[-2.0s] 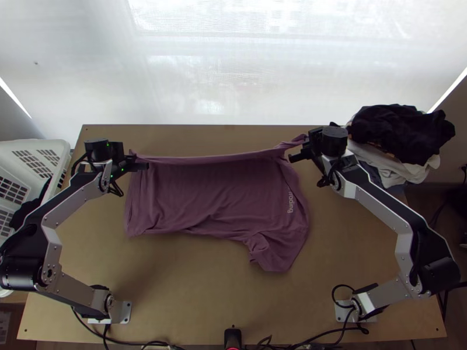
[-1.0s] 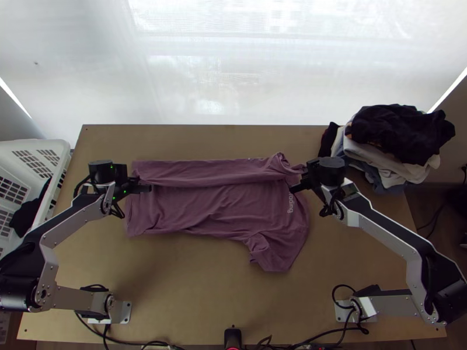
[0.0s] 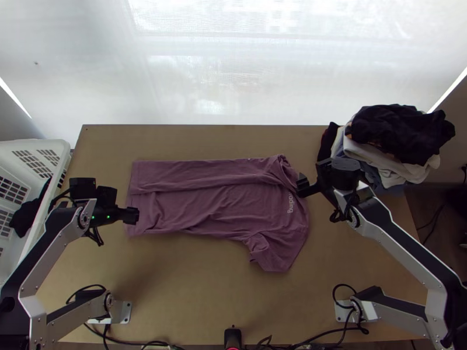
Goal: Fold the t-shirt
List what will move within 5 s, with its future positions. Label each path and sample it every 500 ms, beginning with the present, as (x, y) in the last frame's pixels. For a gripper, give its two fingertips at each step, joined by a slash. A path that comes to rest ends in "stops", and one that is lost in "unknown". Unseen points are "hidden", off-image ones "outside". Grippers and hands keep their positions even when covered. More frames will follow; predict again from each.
robot's left gripper: (119, 209)/(140, 213) (121, 227)/(139, 230) (129, 232)/(141, 235) (137, 231)/(137, 231) (135, 217)/(135, 217) (133, 208)/(133, 208) (136, 197)/(136, 197) (120, 194)/(140, 194) (118, 195)/(138, 195) (127, 192)/(145, 194) (139, 197)/(141, 197)
robot's right gripper: (298, 173)/(324, 163) (306, 180)/(333, 169) (305, 187)/(333, 175) (298, 198)/(324, 183) (274, 251)/(288, 227) (266, 274)/(277, 248) (260, 274)/(271, 249) (259, 271)/(271, 247) stops

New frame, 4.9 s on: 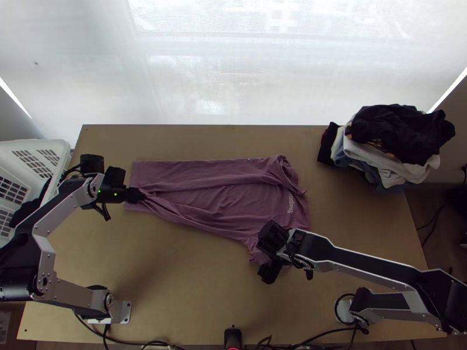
purple t-shirt: (228, 202) (228, 202) (226, 201) (222, 197) (219, 194) (218, 193) (218, 193) (219, 194) (219, 193) (219, 189) (219, 185)
robot's left gripper: (137, 196)/(143, 196) (136, 196)/(136, 196) (132, 199)/(132, 199) (126, 213)/(126, 213) (122, 218)/(122, 218) (122, 200)/(126, 200) (114, 209)/(133, 209) (121, 213)/(136, 214) (133, 216)/(133, 216) (123, 213)/(123, 213) (118, 194)/(118, 194)
robot's right gripper: (259, 269)/(271, 245) (261, 262)/(268, 250) (266, 250)/(266, 250) (277, 232)/(277, 232) (279, 216)/(280, 215) (277, 212)/(277, 212) (276, 214)/(277, 214) (276, 215)/(276, 215) (276, 215)/(276, 215) (278, 209)/(279, 208) (280, 186)/(281, 186)

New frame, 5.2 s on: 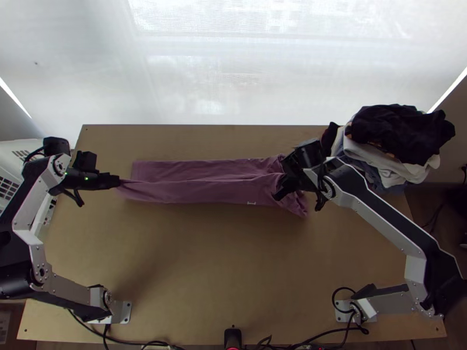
purple t-shirt: (218, 183) (219, 181) (224, 178) (226, 177) stops
robot's left gripper: (120, 185)/(120, 185) (127, 171)/(127, 171) (131, 169)/(131, 169) (131, 168)/(131, 168) (134, 164)/(134, 164) (128, 167)/(144, 165) (127, 173)/(145, 171) (130, 179)/(149, 177) (140, 179)/(152, 179) (149, 178)/(150, 178) (156, 154)/(156, 154)
robot's right gripper: (281, 177)/(281, 177) (281, 161)/(282, 161) (277, 148)/(277, 148) (279, 147)/(279, 146) (281, 150)/(281, 150) (273, 159)/(289, 148) (263, 147)/(284, 135) (246, 170)/(265, 155) (245, 180)/(263, 165) (247, 184)/(265, 170) (248, 189)/(265, 175)

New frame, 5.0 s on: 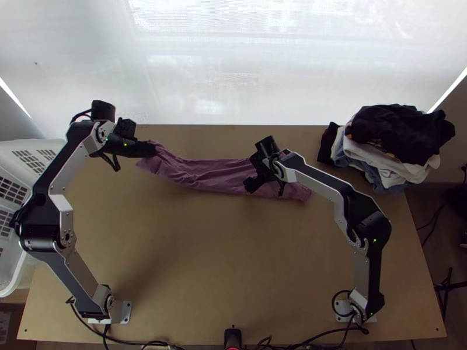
purple t-shirt: (226, 174) (240, 172) (255, 173) (262, 175) (266, 176) stops
robot's left gripper: (156, 154)/(156, 154) (183, 144)/(183, 144) (227, 151)/(227, 151) (266, 160)/(266, 160) (278, 164)/(279, 164) (275, 172)/(290, 181) (228, 176)/(243, 185) (220, 190)/(235, 198) (221, 183)/(236, 192) (225, 177)/(240, 185) (225, 179)/(240, 186)
robot's right gripper: (248, 189)/(265, 175) (254, 173)/(273, 160) (287, 155)/(311, 146) (300, 169)/(325, 160) (304, 173)/(328, 165) (302, 175)/(327, 168) (275, 167)/(297, 156) (271, 181)/(291, 171) (285, 178)/(306, 168) (264, 193)/(281, 174) (255, 198)/(269, 177)

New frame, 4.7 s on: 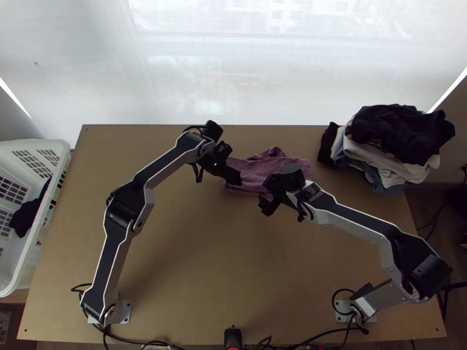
purple t-shirt: (268, 176) (268, 176) (267, 175) (267, 174) (265, 175) (301, 147) (385, 102) (447, 101) (430, 107) (413, 113) (402, 121)
robot's left gripper: (226, 178)/(241, 186) (225, 178)/(239, 186) (224, 179)/(239, 186) (225, 179)/(240, 187) (205, 153)/(223, 162) (151, 152)/(171, 157) (133, 173)/(154, 176) (125, 182)/(146, 185) (112, 187)/(133, 188) (106, 191)/(127, 192) (107, 190)/(127, 191)
robot's right gripper: (258, 196)/(274, 175) (255, 200)/(267, 179) (254, 198)/(265, 177) (258, 187)/(260, 182) (257, 171)/(258, 169) (291, 127)/(293, 126) (408, 60)/(411, 60) outside (453, 79)/(455, 79) (405, 80)/(407, 81) (383, 107)/(403, 110)

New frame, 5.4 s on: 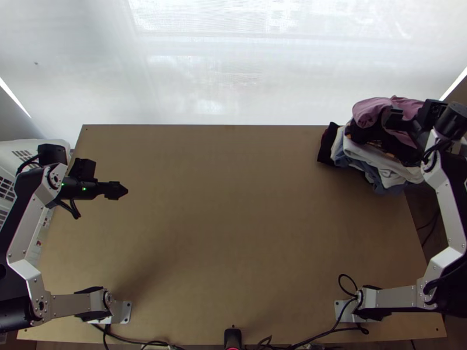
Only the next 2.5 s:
robot's left gripper: (108, 191)/(128, 192) (113, 195)/(133, 197) (107, 203)/(128, 206) (101, 187)/(124, 192) (77, 196)/(107, 197) (81, 220)/(110, 218)
robot's right gripper: (388, 103)/(419, 107) (382, 104)/(410, 107) (370, 139)/(395, 144) (387, 98)/(417, 103) (339, 152)/(374, 149) (343, 207)/(374, 207)

